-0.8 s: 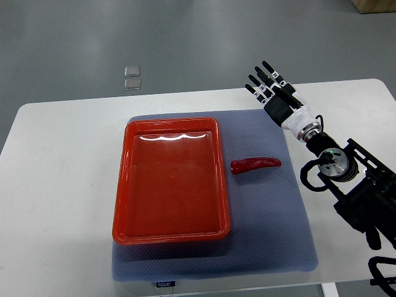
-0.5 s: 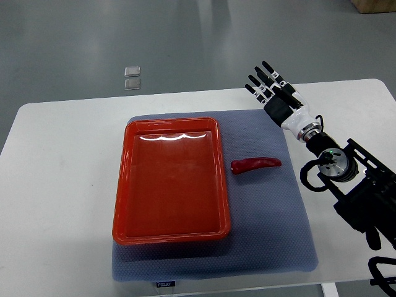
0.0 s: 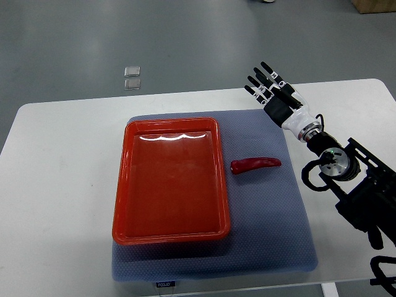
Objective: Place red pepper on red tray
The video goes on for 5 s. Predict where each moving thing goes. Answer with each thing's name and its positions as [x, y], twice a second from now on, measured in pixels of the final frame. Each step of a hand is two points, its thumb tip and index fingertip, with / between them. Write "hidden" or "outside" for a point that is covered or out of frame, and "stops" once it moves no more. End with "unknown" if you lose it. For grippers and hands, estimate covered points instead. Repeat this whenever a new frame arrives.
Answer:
red pepper: [255, 164] [255, 164] [255, 164] [255, 164] [255, 164] [255, 165] [257, 155] [231, 139] [183, 149] [175, 167] [178, 170]
black and white robot hand: [273, 90]/[262, 63] [267, 115]/[254, 85] [260, 140]/[246, 107] [255, 162]/[240, 126] [253, 175]/[237, 141] [250, 179]/[236, 155] [249, 165]/[239, 150] [225, 148]/[214, 133] [177, 158]/[165, 143] [167, 174]/[157, 161] [169, 141]/[163, 122]

